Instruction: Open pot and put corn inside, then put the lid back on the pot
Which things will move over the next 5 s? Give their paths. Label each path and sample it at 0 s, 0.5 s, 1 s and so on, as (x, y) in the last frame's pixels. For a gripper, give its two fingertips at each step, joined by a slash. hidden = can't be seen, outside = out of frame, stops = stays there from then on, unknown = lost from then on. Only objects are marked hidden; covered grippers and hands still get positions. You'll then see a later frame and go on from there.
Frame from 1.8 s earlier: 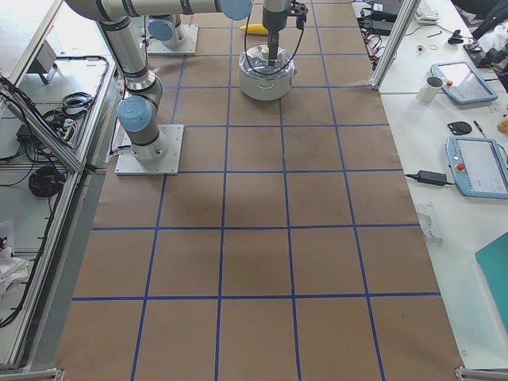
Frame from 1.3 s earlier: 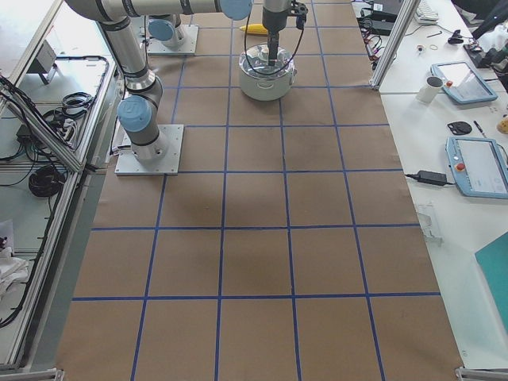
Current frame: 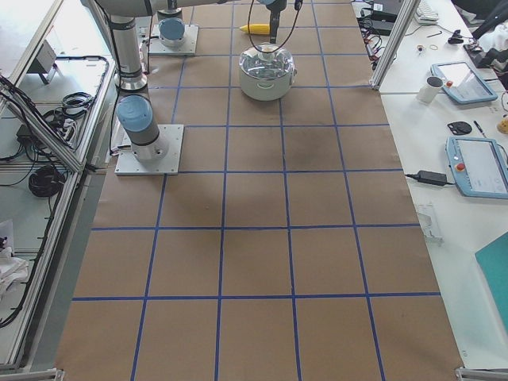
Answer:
glass pot lid: (266, 61) (266, 61) (266, 61) (266, 61) (267, 58) (268, 52) (270, 46) (268, 54) (266, 63) (264, 71) (264, 71)
yellow corn cob: (256, 29) (256, 29) (256, 29) (256, 29) (257, 25) (259, 19) (261, 13) (263, 20) (266, 29) (267, 38) (266, 47)
robot's left gripper: outside/(269, 7) (264, 10)/(265, 19) (263, 18)/(264, 26) (261, 25)/(261, 33) (260, 29)/(260, 33) (261, 28)/(261, 31) (265, 17)/(265, 20) (276, 4)/(275, 7) (279, 23)/(279, 27) (272, 42)/(272, 46) (272, 58)/(272, 62)
robot's right gripper: (275, 30)/(273, 44) (272, 38)/(270, 51) (268, 47)/(265, 59) (269, 47)/(266, 59) (268, 52)/(266, 60) (268, 53)/(266, 59) (272, 40)/(270, 47) (273, 43)/(272, 51) (267, 57)/(268, 66) stops

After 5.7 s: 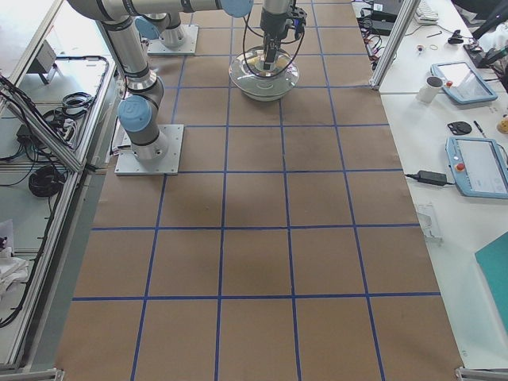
glass pot lid: (264, 71) (264, 71) (264, 71) (269, 62) (272, 54) (270, 53) (267, 58) stops
yellow corn cob: (264, 60) (265, 67) (266, 74) stops
robot's left gripper: (273, 61)/(273, 66) (274, 56)/(274, 67) (277, 50)/(275, 60) (286, 14)/(284, 23) outside outside outside outside outside outside outside
robot's right gripper: (266, 60)/(267, 69) (266, 60)/(267, 69) (266, 60)/(267, 69) (270, 61)/(270, 69) (274, 43)/(274, 49) (270, 45)/(270, 51) (267, 50)/(267, 56) stops

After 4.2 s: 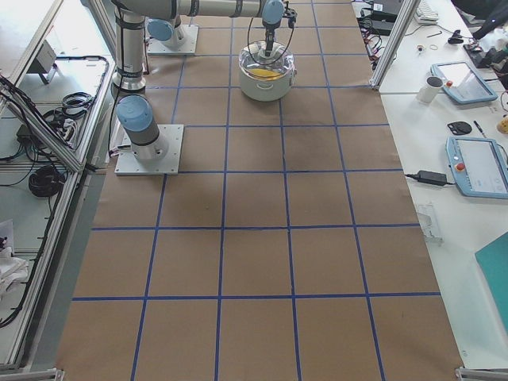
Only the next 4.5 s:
robot's right gripper: (267, 50)/(267, 56) (268, 50)/(268, 57) (268, 53)/(268, 59) (268, 53)/(268, 59) (269, 53)/(269, 59) (269, 53)/(270, 60) (271, 40)/(271, 52) (265, 34)/(265, 48) (262, 46)/(266, 61) (263, 48)/(267, 64)

